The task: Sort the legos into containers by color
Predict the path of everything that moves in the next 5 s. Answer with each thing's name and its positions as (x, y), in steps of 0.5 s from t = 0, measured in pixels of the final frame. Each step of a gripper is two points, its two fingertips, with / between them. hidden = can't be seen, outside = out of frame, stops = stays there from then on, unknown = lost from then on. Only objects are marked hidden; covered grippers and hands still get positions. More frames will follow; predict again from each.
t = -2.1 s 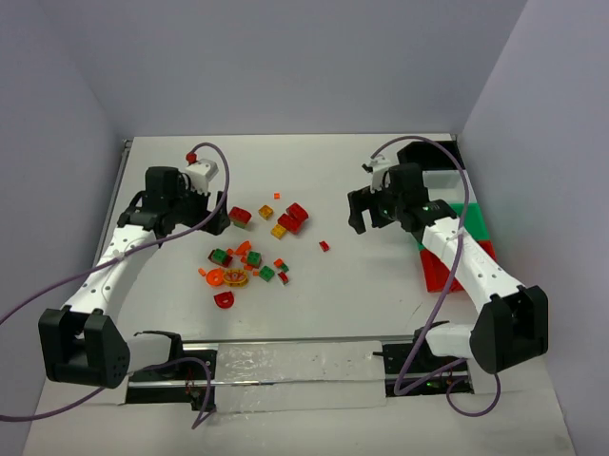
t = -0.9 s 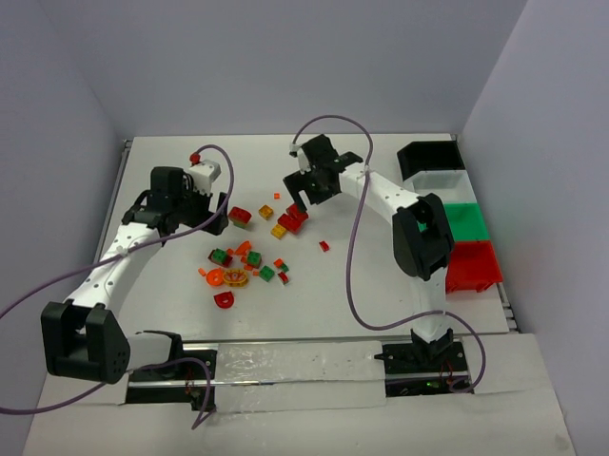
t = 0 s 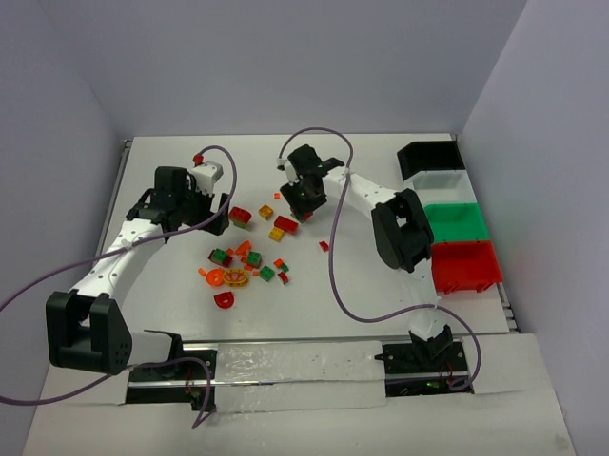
red rounded lego brick: (303, 211) (300, 207) (296, 201) (294, 208) (292, 206) (292, 207) (291, 210) (315, 198) (408, 219) (426, 246) (444, 274)
green lego brick: (299, 217) (293, 213) (285, 207) (281, 215) (280, 214) (280, 215) (279, 218) (280, 224) stops
robot's left gripper: (201, 213)/(229, 223) (216, 212)/(237, 220) (249, 197)/(259, 209) (263, 198)/(266, 210) (275, 208)/(277, 220) (280, 211)/(280, 218) (280, 211)/(280, 216) (280, 219)/(280, 224) (273, 222)/(277, 228) (271, 217)/(275, 223) (270, 217)/(275, 223)
robot's right gripper: (298, 219)/(310, 211) (301, 214)/(309, 209) (297, 208)/(302, 202) (293, 216)/(295, 211) (292, 216)/(294, 210) (291, 218)/(293, 212) (290, 220)/(291, 215) (313, 206)/(315, 201) (407, 226)/(416, 222) (466, 259)/(477, 255) (459, 259)/(489, 249)

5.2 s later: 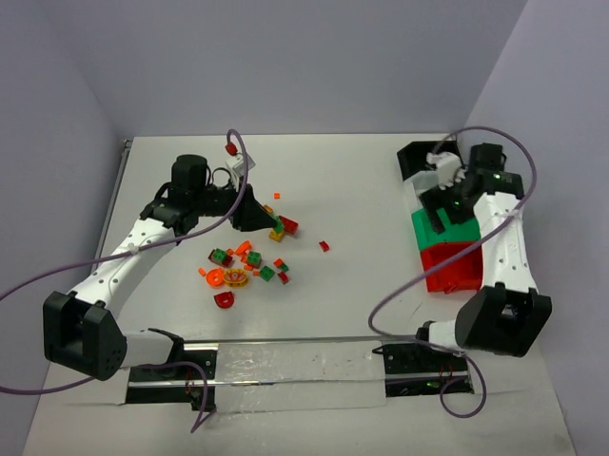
green lego brick: (275, 223) (282, 223) (284, 221) (302, 218) (358, 212) (413, 207) (426, 213) (437, 220) (448, 228) stops
robot's left gripper: (273, 217)/(277, 223) (282, 214)/(283, 217) (282, 212)/(281, 216) (285, 215)/(284, 220) (285, 212)/(286, 222) (259, 174)/(273, 190) (246, 188)/(265, 202) (238, 189)/(250, 210) (241, 201)/(239, 224) (241, 208)/(238, 226) (242, 209)/(239, 227)
robot's right gripper: (434, 229)/(462, 215) (314, 236)/(326, 212) (296, 241)/(300, 225) (285, 230)/(289, 217) (287, 227)/(289, 221) (397, 212)/(404, 207) (460, 225)/(470, 220) (455, 231)/(474, 223) (447, 227)/(473, 215) (429, 215)/(454, 201) (404, 213)/(427, 199)

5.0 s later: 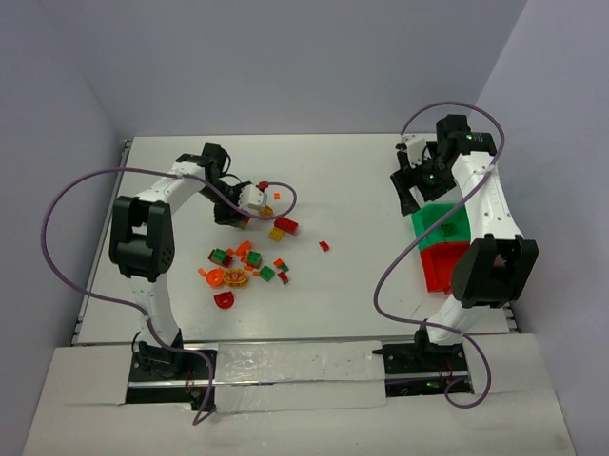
red rounded lego brick: (239, 216) (240, 216) (245, 212) (256, 207) (267, 201) (272, 201) (273, 202) (272, 198) (271, 194) (272, 195) (277, 201)
yellow lego brick with black stripes: (239, 220) (239, 221) (244, 218) (257, 213) (271, 207) (277, 206) (279, 207) (277, 203) (276, 200) (276, 201) (281, 207)
green lego brick: (240, 224) (240, 225) (246, 223) (262, 217) (278, 210) (285, 209) (286, 211) hidden hidden (435, 230) (429, 234)
robot's left gripper: (242, 209)/(239, 227) (242, 215)/(240, 226) (248, 203)/(248, 213) (264, 189)/(266, 195) (272, 195)/(272, 199) (276, 197)/(276, 201) (271, 194)/(271, 199) (263, 185)/(265, 190) (271, 192)/(276, 197) (271, 192)/(276, 197) (282, 201)/(282, 205)
robot's right gripper: (404, 213)/(427, 199) (398, 213)/(420, 199) (377, 204)/(398, 192) (324, 211)/(335, 195) (291, 216)/(298, 201) (284, 215)/(285, 210) (298, 221)/(300, 216) (375, 221)/(381, 216) (445, 220)/(455, 217) (438, 230)/(464, 223) (356, 197)/(370, 183)

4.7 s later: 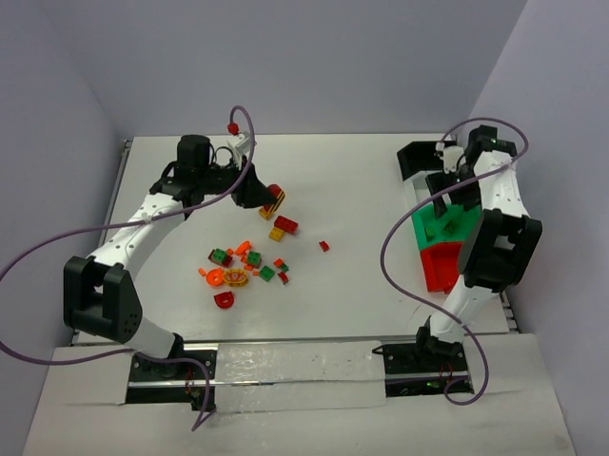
red rounded lego brick: (272, 196) (279, 204) (281, 209) (283, 213) (285, 216) stops
yellow lego brick with black stripes: (277, 201) (284, 210) (285, 217) (287, 224) (288, 226) stops
robot's left gripper: (273, 194)/(278, 199) (283, 204)/(283, 209) (289, 211)/(288, 217) stops
robot's right gripper: (436, 218)/(462, 210) (326, 204)/(336, 189) (293, 212)/(298, 199) (289, 214)/(291, 208) (291, 217)/(293, 211) (294, 221)/(295, 215) stops

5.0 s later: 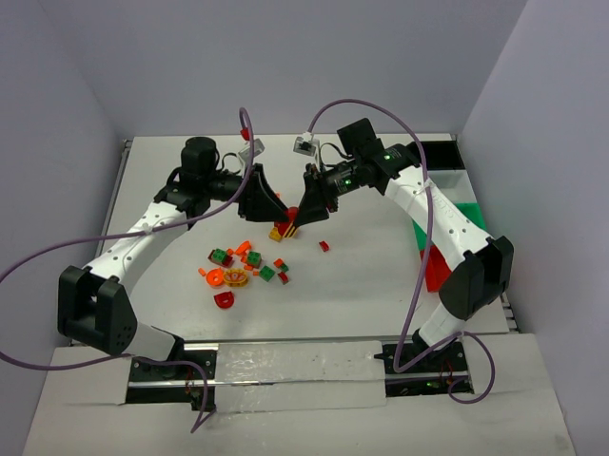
red rounded lego brick: (287, 219) (268, 198) (267, 192) (267, 190) (270, 192) (280, 200) (282, 237) (284, 249) (285, 254) (286, 259) (321, 254)
yellow lego brick with black stripes: (292, 228) (321, 233) (432, 200) (447, 181) (441, 194) (435, 199) hidden (435, 199) stops
robot's left gripper: (289, 212)/(289, 218) (267, 188)/(267, 192) (266, 184)/(270, 188) (266, 183)/(271, 188) (267, 183)/(273, 187) (279, 193)/(282, 198) (288, 230)/(286, 233) (290, 244)/(287, 247) (290, 246)/(287, 249) (289, 248)/(286, 252) (275, 218)/(266, 234)
robot's right gripper: (293, 223)/(295, 217) (320, 233)/(323, 227) (429, 198)/(438, 196) (447, 172)/(457, 172) (433, 183)/(457, 183) (370, 170)/(390, 163) (324, 224)/(326, 194) (300, 258)/(292, 227) (291, 264)/(284, 243) (286, 257)/(283, 249) (311, 261)/(309, 255)

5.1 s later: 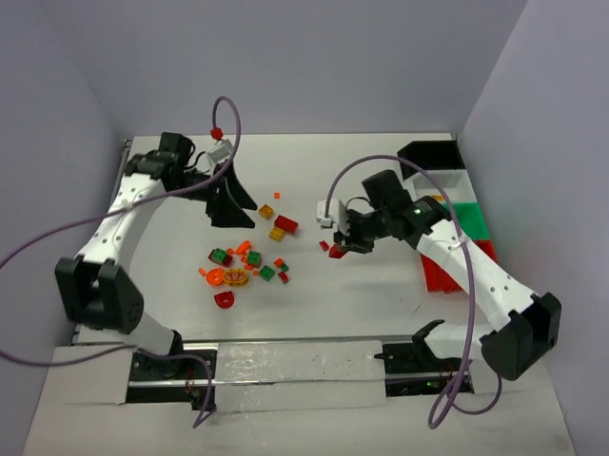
red rounded lego brick: (339, 250) (453, 250) (464, 266) (445, 273) stops
joined red and yellow lego bricks: (283, 228) (283, 228) (283, 228) (283, 228) (283, 228) (283, 228) (283, 228) (282, 228) (281, 214) (279, 189) (276, 196)
robot's left gripper: (258, 208)/(255, 224) (241, 182)/(264, 198) (237, 178)/(261, 194) (233, 187)/(259, 202) (214, 192)/(239, 203) (218, 200)/(241, 209) (219, 209)/(242, 216) (220, 212)/(242, 219) (229, 213)/(249, 218) (247, 202)/(261, 200) (258, 202)/(266, 199)
robot's right gripper: (339, 248)/(339, 242) (452, 250)/(456, 247) (466, 260)/(472, 257) (452, 236)/(477, 224) (316, 220)/(329, 203) (283, 216)/(295, 199) (283, 227)/(295, 211) (285, 233)/(292, 223) (283, 229)/(288, 222) (279, 193)/(285, 186) (277, 198)/(282, 190)

